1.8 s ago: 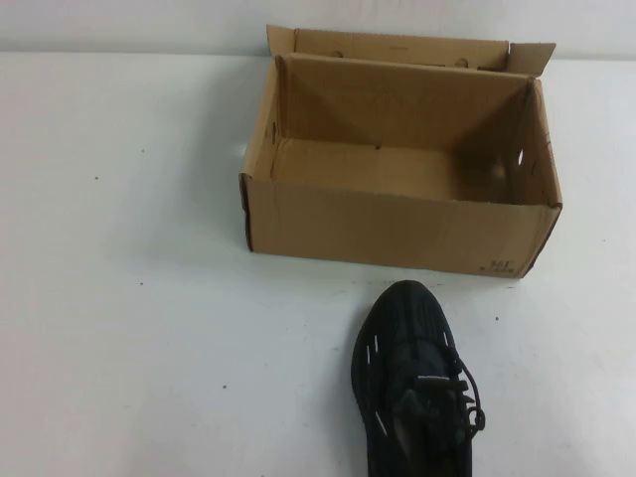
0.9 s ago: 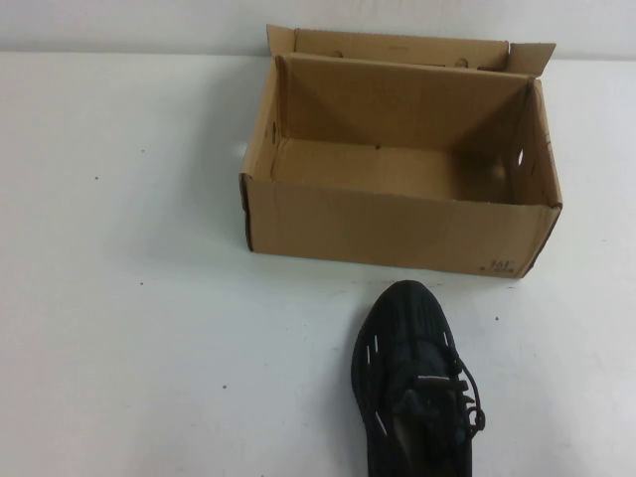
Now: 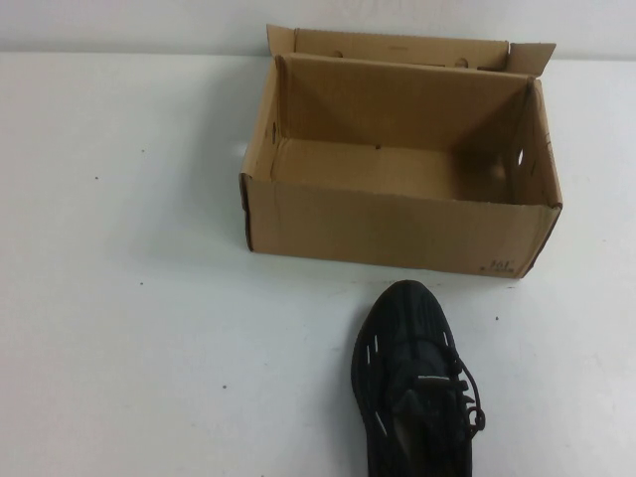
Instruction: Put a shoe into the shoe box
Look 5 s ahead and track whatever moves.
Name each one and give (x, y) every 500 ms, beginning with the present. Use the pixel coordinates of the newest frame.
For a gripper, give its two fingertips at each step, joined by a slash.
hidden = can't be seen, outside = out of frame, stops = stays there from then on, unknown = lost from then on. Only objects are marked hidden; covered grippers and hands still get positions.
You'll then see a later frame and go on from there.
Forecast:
black sneaker: (415, 390) (415, 390) (415, 390) (415, 390) (415, 390) (405, 395) (314, 354) (281, 355) (246, 336) (233, 325) (248, 336)
robot's left gripper: outside outside outside outside outside outside (5, 393)/(47, 447) (90, 343)/(137, 451) (119, 299)/(156, 404) (196, 281)/(231, 363) (255, 330)/(258, 336)
robot's right gripper: outside outside outside (508, 348)/(518, 324) (423, 406)/(432, 357) (407, 357)/(408, 355) (360, 263)/(361, 262) (330, 275)/(332, 274) (290, 258)/(291, 257) (265, 250)/(266, 249) (258, 252)/(272, 246)

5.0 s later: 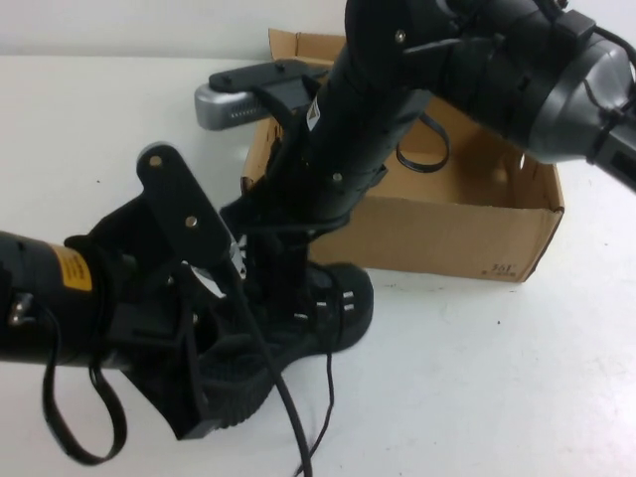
black sneaker: (248, 336) (227, 363) (240, 350) (281, 365) (323, 308) (364, 251) (405, 194) (412, 63) (425, 27) (416, 40) (395, 108)
robot's left gripper: (255, 330)/(258, 336) (212, 351)/(214, 358) (151, 304)/(154, 312) (203, 348)/(203, 358) (218, 317)/(218, 327) (221, 265)/(231, 318) (146, 152)/(182, 166) (117, 220)/(118, 220) (127, 223)/(128, 223) (144, 246)/(145, 247) (145, 258)/(145, 258)
robot's right gripper: (258, 252)/(272, 246) (281, 115)/(319, 84) (426, 46)/outside (372, 265)/(378, 192) (338, 301)/(347, 243) (340, 284)/(341, 280) (422, 148)/(423, 145) (428, 25)/(430, 23) outside (409, 3)/(411, 1) (406, 96)/(408, 94)

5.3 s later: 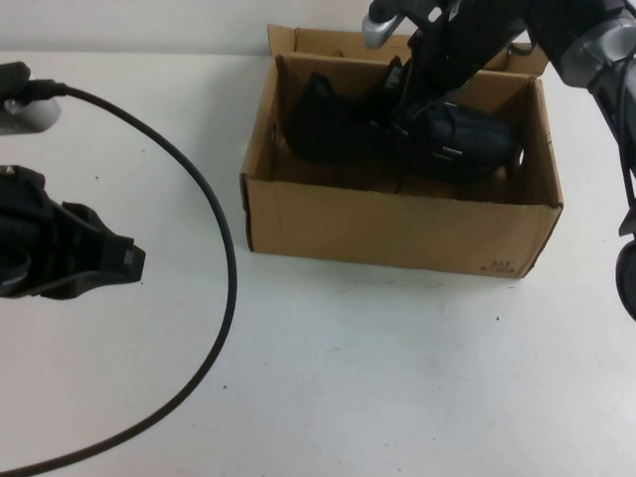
black sneaker: (399, 130) (406, 142) (413, 154) stops
robot's left gripper: (147, 264)/(147, 265) (150, 270)/(151, 270) (139, 287)/(139, 288) (112, 167)/(113, 167) outside outside outside outside outside outside outside
robot's right gripper: (404, 111)/(406, 109) (410, 122)/(429, 102) outside outside outside outside outside outside stops

